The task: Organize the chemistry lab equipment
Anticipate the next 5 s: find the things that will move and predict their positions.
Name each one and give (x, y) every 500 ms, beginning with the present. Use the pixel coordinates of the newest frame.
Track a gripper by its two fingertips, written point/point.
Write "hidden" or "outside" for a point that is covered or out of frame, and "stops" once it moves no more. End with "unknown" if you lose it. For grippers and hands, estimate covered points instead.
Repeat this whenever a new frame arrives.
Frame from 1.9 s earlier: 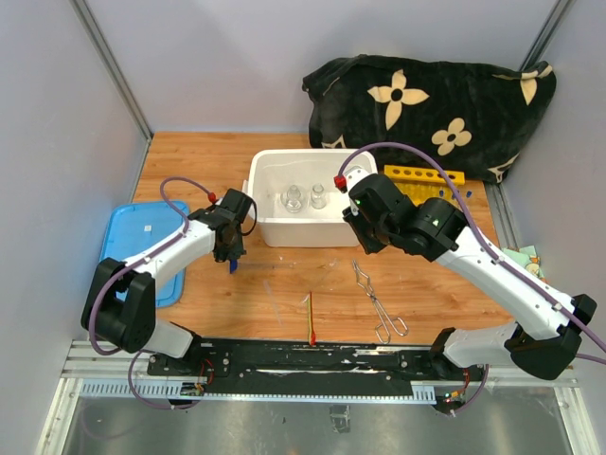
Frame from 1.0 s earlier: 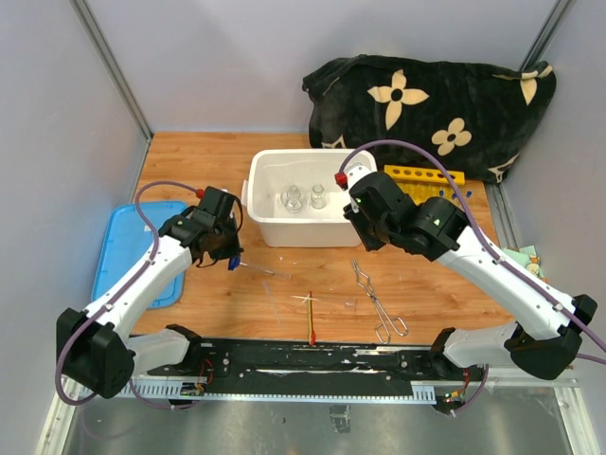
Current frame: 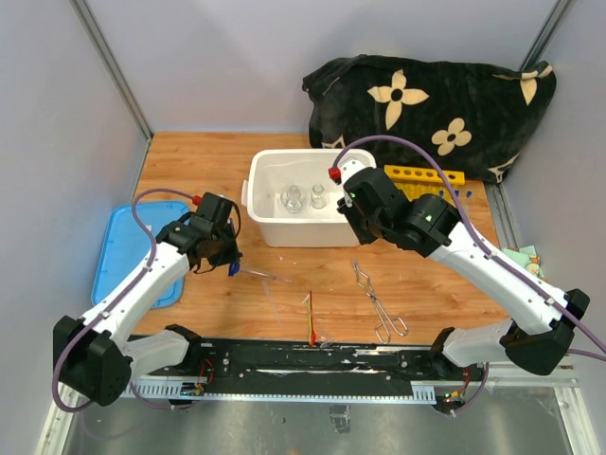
graduated cylinder with blue base: (259, 274) (266, 277) (268, 273) (269, 269) (270, 265) (276, 254) (288, 253) (303, 236) (307, 220) (309, 209) (309, 209)
robot's left gripper: (237, 259)/(237, 259) (238, 266)/(240, 266) (235, 270)/(243, 268) (243, 266)/(247, 265) (244, 265)/(247, 265) (248, 252)/(251, 252) (260, 255)/(262, 254) (274, 245)/(277, 244) (283, 231)/(285, 229) (287, 223)/(288, 222) (287, 222)/(288, 221)
robot's right gripper: (355, 227)/(360, 223) (357, 226)/(362, 222) (358, 226)/(363, 222) (358, 226)/(363, 222) (358, 226)/(363, 223) (360, 221)/(365, 218) (368, 204)/(374, 201) (375, 189)/(390, 183) (350, 202)/(369, 194) (333, 203)/(350, 194) (328, 195)/(345, 186)

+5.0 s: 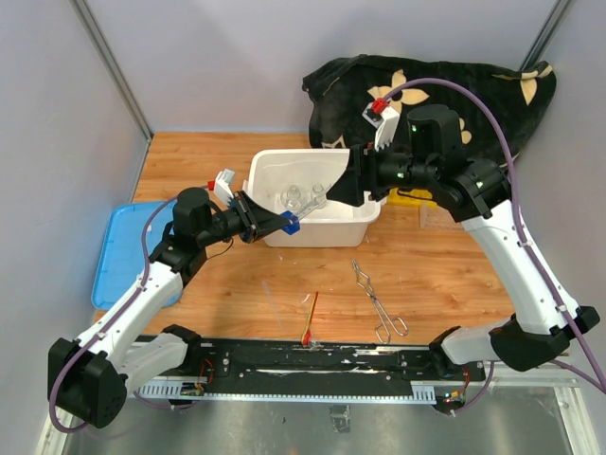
graduated cylinder with blue base: (309, 209) (310, 208) (310, 208) (310, 208) (311, 203) (326, 179) (342, 172) (350, 180) (348, 187) stops
robot's left gripper: (287, 222)/(288, 221) (288, 221)/(289, 220) (289, 221)/(290, 220) (290, 223)/(291, 221) (287, 226)/(294, 214) (274, 197)/(286, 188) (260, 151)/(280, 144) (257, 148)/(279, 141) (251, 151)/(276, 142) stops
robot's right gripper: (328, 194)/(344, 185) (326, 190)/(338, 184) (324, 188)/(331, 184) (325, 188)/(330, 185) (326, 182)/(331, 180) (337, 157)/(343, 154) (349, 146)/(355, 144) (351, 152)/(358, 150) (348, 170)/(354, 168) stops

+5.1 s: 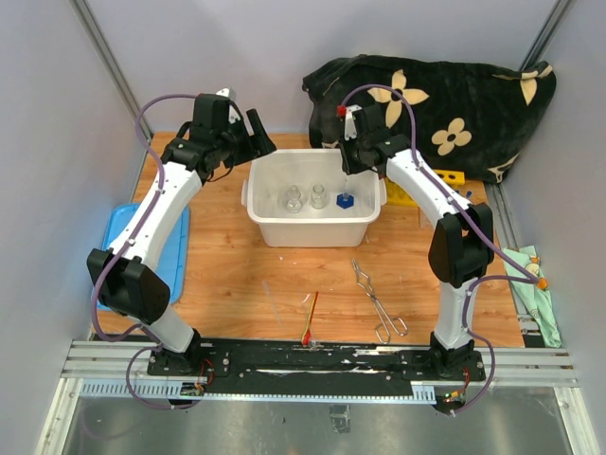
robot's left gripper: (249, 156)/(274, 147) (250, 158)/(274, 148) (250, 158)/(274, 148) (247, 164)/(272, 154) (239, 193)/(263, 182) (237, 192)/(261, 181) (237, 196)/(260, 184) (236, 195)/(259, 183) (233, 196)/(256, 185) (231, 198)/(254, 187) (229, 200)/(253, 189)
robot's right gripper: (345, 169)/(350, 167) (346, 171)/(355, 168) (347, 168)/(359, 164) (361, 154)/(374, 149) (360, 213)/(373, 205) (338, 291)/(349, 282) (307, 303)/(316, 294) (300, 309)/(305, 304) (301, 315)/(307, 310) (303, 317)/(306, 313) (298, 308)/(299, 307)

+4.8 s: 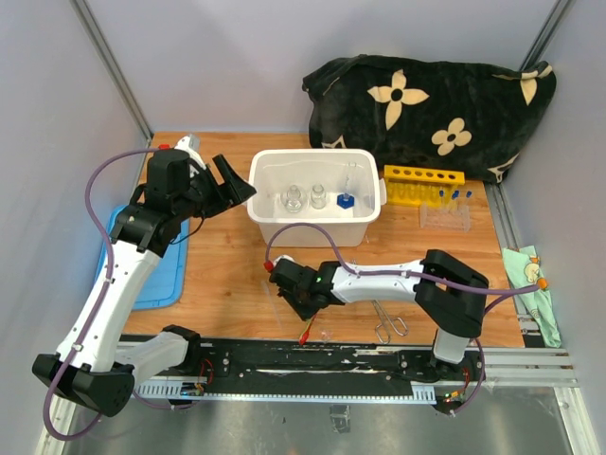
wire test tube brush: (312, 321) (307, 288) (331, 186) (320, 194) (315, 196) (311, 204) (309, 207) hidden hidden hidden hidden
robot's left gripper: (230, 201)/(254, 189) (225, 198)/(249, 185) (234, 175)/(257, 160) (216, 168)/(238, 151) (216, 172)/(238, 155) stops
robot's right gripper: (301, 314)/(303, 312) (290, 275)/(291, 274) (322, 178)/(324, 177) (313, 190)/(314, 189) (307, 198)/(307, 196) (310, 215)/(310, 213) (313, 222)/(313, 221) (314, 225)/(314, 224) stops

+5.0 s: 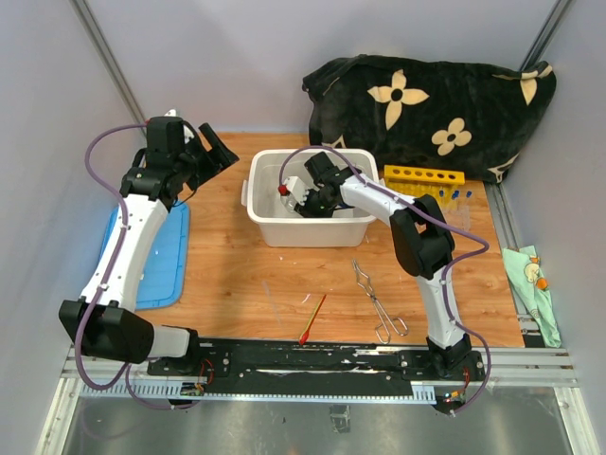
red and yellow lab spoon: (312, 320) (312, 320) (312, 320) (312, 320) (312, 320) (312, 321) (313, 321) (323, 322) (331, 324) (336, 325) (338, 326)
robot's left gripper: (213, 173)/(236, 157) (214, 173)/(236, 157) (213, 173)/(236, 156) (222, 179)/(242, 160) (230, 191)/(248, 171) (226, 195)/(244, 175) (226, 201)/(244, 181) stops
robot's right gripper: (312, 229)/(314, 224) (311, 221)/(314, 214) (320, 177)/(324, 169) (326, 220)/(346, 208) (334, 318)/(354, 301) (308, 332)/(323, 315) (296, 332)/(309, 317) (309, 329)/(322, 316) (321, 327)/(334, 315) (326, 331)/(336, 323) (325, 310)/(331, 305)

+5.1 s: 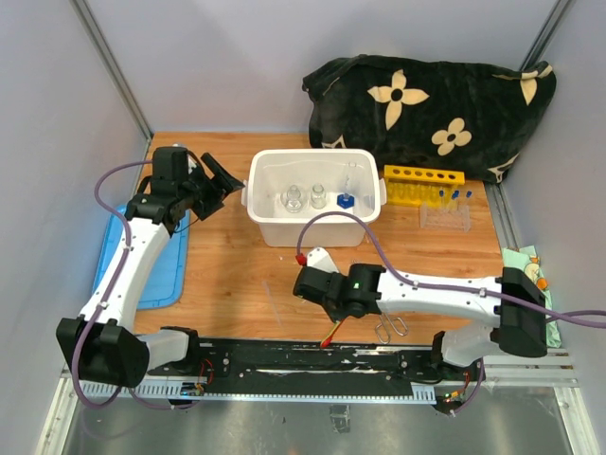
red and yellow lab spoon: (338, 326) (338, 326) (331, 316) (319, 298) (319, 298) (319, 299) (318, 300) (321, 300) (327, 300) hidden hidden
robot's left gripper: (223, 204)/(242, 184) (225, 203)/(244, 183) (223, 201)/(242, 182) (219, 201)/(239, 182) (218, 203)/(238, 184) (213, 199)/(233, 179) (211, 198)/(231, 178) (208, 198)/(229, 178) (209, 197)/(229, 177) (214, 195)/(234, 175) (213, 187)/(234, 168)
robot's right gripper: (337, 307)/(337, 306) (356, 328)/(357, 328) (335, 311)/(336, 310) (313, 281)/(318, 277) (325, 294)/(335, 286) (324, 310)/(333, 300) (315, 308)/(324, 300) (318, 313)/(320, 311) (324, 293)/(326, 291) (326, 221)/(328, 219) (310, 185)/(311, 184)

